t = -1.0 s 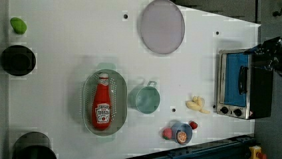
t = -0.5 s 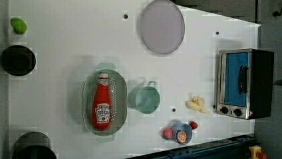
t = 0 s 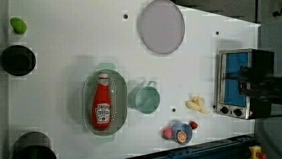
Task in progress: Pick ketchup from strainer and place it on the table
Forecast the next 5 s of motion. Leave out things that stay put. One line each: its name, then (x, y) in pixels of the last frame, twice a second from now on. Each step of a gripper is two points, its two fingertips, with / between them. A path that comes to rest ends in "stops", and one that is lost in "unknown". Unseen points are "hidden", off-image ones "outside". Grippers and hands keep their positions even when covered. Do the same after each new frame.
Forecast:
red ketchup bottle: (102, 104) (102, 104) (102, 104) (102, 104) (103, 103) (103, 101) (108, 102) (115, 104) (141, 85) (178, 70) (216, 62)
black robot gripper: (223, 76)/(242, 92) (148, 98)/(156, 97) (121, 106)/(127, 107) (102, 112)/(108, 112) (96, 108)/(105, 109) (94, 106)/(104, 108) (98, 108)/(108, 109) (104, 111)/(116, 112) (131, 90)/(142, 90) (169, 72)/(179, 73) (208, 63)/(217, 64)

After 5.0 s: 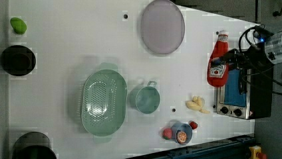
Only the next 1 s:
red ketchup bottle: (219, 61) (206, 68) (191, 76)
black robot gripper: (211, 62)/(220, 63) (199, 69)/(208, 70) (186, 77)/(195, 77)

